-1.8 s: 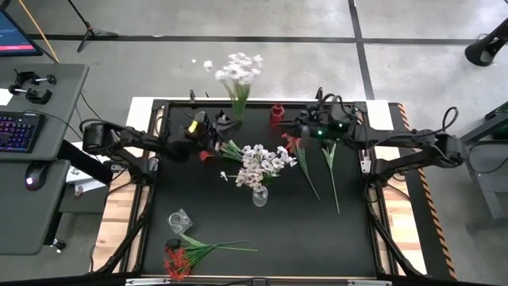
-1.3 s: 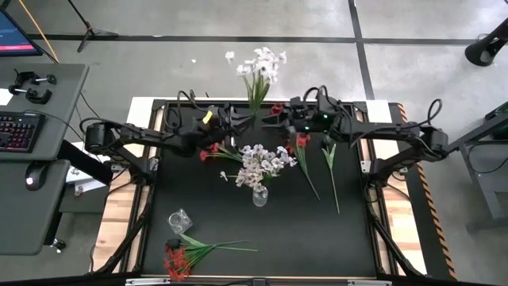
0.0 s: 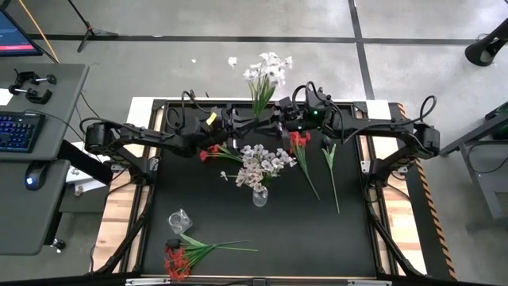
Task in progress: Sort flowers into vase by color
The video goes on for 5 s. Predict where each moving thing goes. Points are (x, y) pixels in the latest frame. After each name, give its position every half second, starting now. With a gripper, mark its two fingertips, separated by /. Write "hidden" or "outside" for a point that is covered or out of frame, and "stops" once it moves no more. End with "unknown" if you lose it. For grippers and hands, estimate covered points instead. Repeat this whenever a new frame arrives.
white flower bunch: (263, 86) (263, 84) (269, 77) (277, 78) (296, 100) (304, 130) (304, 155) (313, 150) (301, 155) (295, 158) (287, 164)
left gripper: (258, 118)/(258, 122) (258, 117)/(258, 122) (252, 113)/(253, 121) (240, 116)/(242, 127) (230, 139)/(231, 149) (236, 164)/(234, 173) (248, 182)/(244, 192) (255, 181)/(252, 192) (261, 180)/(258, 190) (265, 178)/(262, 187) (267, 179)/(265, 187)
right gripper: (253, 122)/(255, 131) (254, 124)/(255, 129) (260, 120)/(260, 123) (273, 120)/(273, 123) (298, 138)/(299, 141) (304, 164)/(305, 167) (295, 184)/(296, 187) (287, 175)/(286, 178) (275, 176)/(275, 179) (272, 177)/(271, 180) (271, 184)/(270, 187)

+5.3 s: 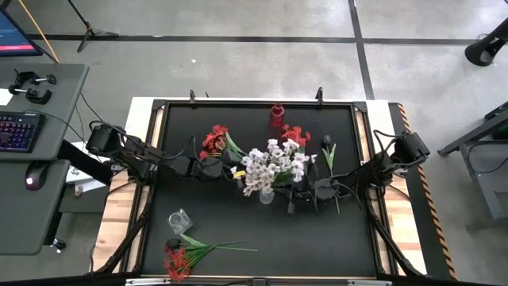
right gripper: (272, 186)/(271, 189) (273, 188)/(272, 191) (274, 182)/(274, 185) (275, 180)/(275, 185) (276, 179)/(275, 185) (277, 177)/(277, 187) (277, 176)/(277, 188) (276, 177)/(276, 187) (271, 180)/(271, 187) (268, 182)/(268, 186) (268, 184)/(268, 188)

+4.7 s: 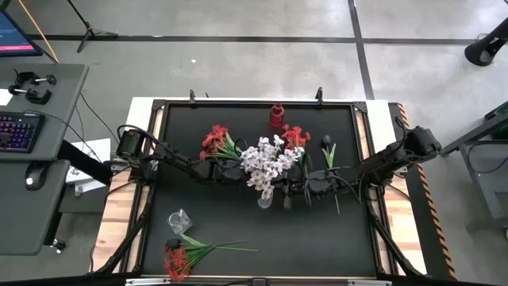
white flower bunch: (277, 160) (278, 165) (281, 164) (288, 167) (290, 160) (292, 165) stops
white flower bunch: (261, 170) (265, 173) (266, 172) (267, 175) (270, 166) stops
slim clear glass vase: (265, 196) (264, 198) (263, 200) (272, 187) stops
left gripper: (270, 182)/(267, 190) (271, 182)/(267, 190) (271, 181)/(268, 189) (275, 175)/(272, 183) (276, 172)/(272, 182) (261, 161)/(256, 175) (238, 169)/(231, 180) (215, 202)/(202, 206) (199, 235)/(185, 230) (198, 241)/(185, 233) (208, 240)/(196, 241)
right gripper: (268, 182)/(268, 186) (268, 186)/(268, 190) (269, 187)/(269, 191) (277, 183)/(277, 187) (279, 176)/(279, 184) (292, 168)/(291, 180) (299, 162)/(298, 175) stops

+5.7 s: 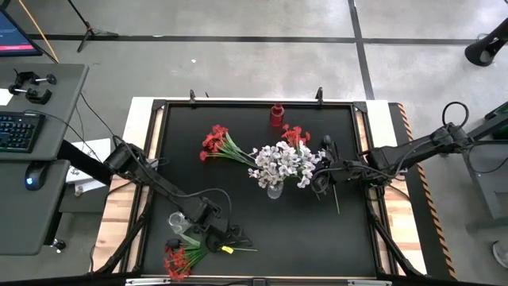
red flower bunch: (193, 257) (193, 257) (193, 257) (193, 257) (193, 257) (193, 256) (197, 248) (198, 246) (198, 246) (198, 246) (197, 254)
left gripper: (222, 238)/(212, 251) (221, 239)/(213, 252) (219, 243)/(210, 255) (216, 245)/(208, 256) (213, 244)/(209, 253) stops
right gripper: (297, 160)/(296, 172) (293, 166)/(294, 177) (291, 169)/(293, 180) (291, 169)/(293, 180) (292, 171)/(294, 181) stops

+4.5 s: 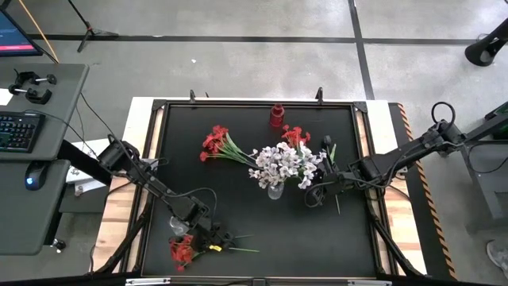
red flower bunch: (198, 246) (197, 254) (219, 256) (237, 257) (235, 255) (235, 255) (235, 255) (237, 255) (238, 253) (244, 239) (223, 199)
left gripper: (211, 241)/(208, 245) (212, 241)/(209, 245) (227, 230)/(223, 233) (238, 221)/(234, 222) (239, 221)/(233, 221) (241, 223)/(231, 223) (241, 225)/(232, 225) (240, 228)/(235, 227) (239, 226)/(235, 226) (226, 223)/(222, 225) (207, 207)/(205, 210)

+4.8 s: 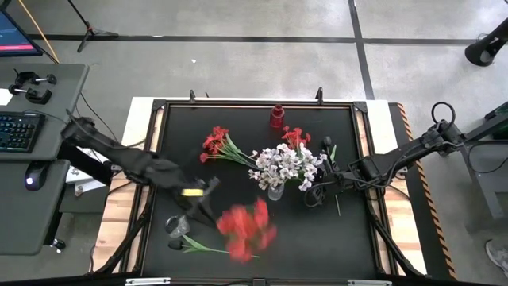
white flower bunch: (293, 167) (293, 167) (293, 167) (293, 167) (293, 167) (293, 167) (293, 167) (293, 167) (293, 167) (292, 163) (286, 157)
red flower bunch: (240, 227) (198, 156) (183, 176) (173, 181) (175, 191) (203, 214) (200, 221) (196, 229) (195, 230) (190, 230) (187, 228)
left gripper: (216, 223)/(213, 226) (194, 182)/(194, 185) (179, 198)/(179, 201) (172, 203)/(172, 207) (173, 213)/(173, 216) (179, 214)/(177, 222) (178, 190)/(177, 201) (178, 167)/(177, 179) (196, 144)/(199, 153) (221, 123)/(224, 131) (229, 96)/(232, 104)
right gripper: (295, 173)/(297, 182) (295, 173)/(297, 182) (295, 173)/(297, 182) (294, 173)/(296, 182) (294, 173)/(295, 182) (294, 173)/(295, 182) (294, 173)/(295, 182) (294, 173)/(295, 182) (293, 173)/(295, 181) (292, 164)/(294, 172) (291, 152)/(292, 160)

